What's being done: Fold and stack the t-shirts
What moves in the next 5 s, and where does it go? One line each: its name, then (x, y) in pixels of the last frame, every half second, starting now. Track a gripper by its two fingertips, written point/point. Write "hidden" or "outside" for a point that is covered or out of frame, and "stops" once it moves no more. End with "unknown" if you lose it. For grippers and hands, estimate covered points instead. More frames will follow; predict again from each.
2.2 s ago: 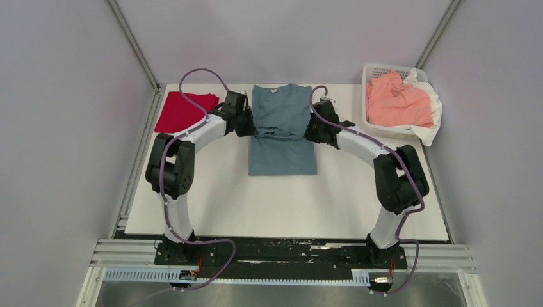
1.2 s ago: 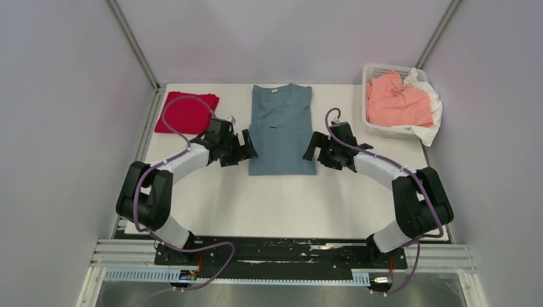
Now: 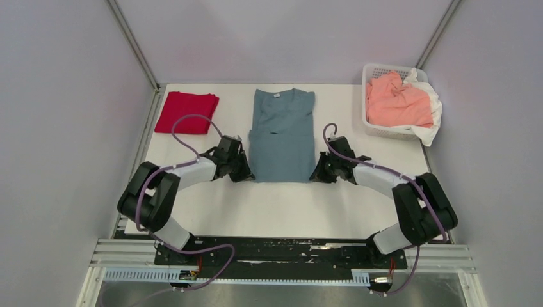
blue-gray t-shirt: (282, 136) (280, 150) (280, 158) (279, 157) (278, 154) stops
robot's left gripper: (254, 178)/(254, 178) (249, 200)/(249, 200) (244, 174)/(244, 174) (246, 140)/(246, 140) (249, 131)/(249, 131) (238, 135)/(257, 127) (257, 148)/(275, 142) (254, 163)/(269, 154) (251, 133)/(268, 126) (252, 134)/(267, 124) (244, 130)/(260, 120)
robot's right gripper: (310, 178)/(311, 178) (311, 205)/(311, 205) (316, 175)/(317, 175) (319, 140)/(320, 141) (313, 131)/(314, 131) (307, 121)/(326, 128) (285, 153)/(298, 158) (296, 160)/(308, 170) (299, 129)/(313, 137) (288, 125)/(301, 134) (294, 117)/(309, 126)

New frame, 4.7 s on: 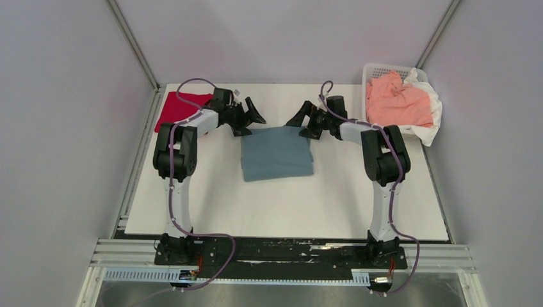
blue-gray t-shirt: (277, 153) (276, 153) (276, 153) (281, 151) (250, 136) (225, 119) (204, 102) (203, 97) (201, 98) (194, 104) (188, 107)
robot's left gripper: (251, 133)/(265, 122) (227, 127)/(245, 117) (236, 160)/(254, 151) (261, 150)/(261, 150) (233, 127)/(233, 127) (203, 94)/(203, 94) (195, 80)/(195, 80) (191, 70)/(191, 70) (187, 77)/(187, 77) (178, 90)/(178, 90) (159, 92)/(181, 95)
robot's right gripper: (289, 123)/(301, 133) (312, 114)/(330, 122) (335, 142)/(353, 152) (349, 142)/(368, 153) (352, 142)/(372, 154) (349, 148)/(370, 159) (350, 149)/(372, 161) (350, 150)/(372, 162) (351, 151)/(373, 163) stops

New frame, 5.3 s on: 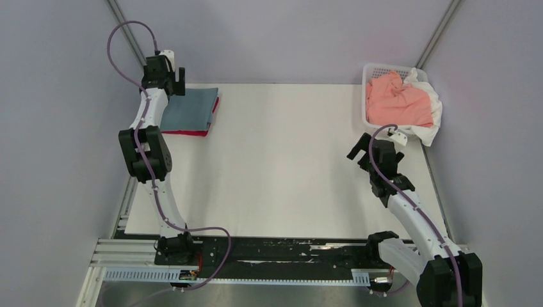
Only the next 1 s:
robot's left gripper: (155, 89)/(179, 89) (175, 102)/(198, 95) (206, 167)/(227, 162)
robot's right gripper: (354, 149)/(376, 161) (348, 149)/(370, 159) (346, 164)/(368, 173)

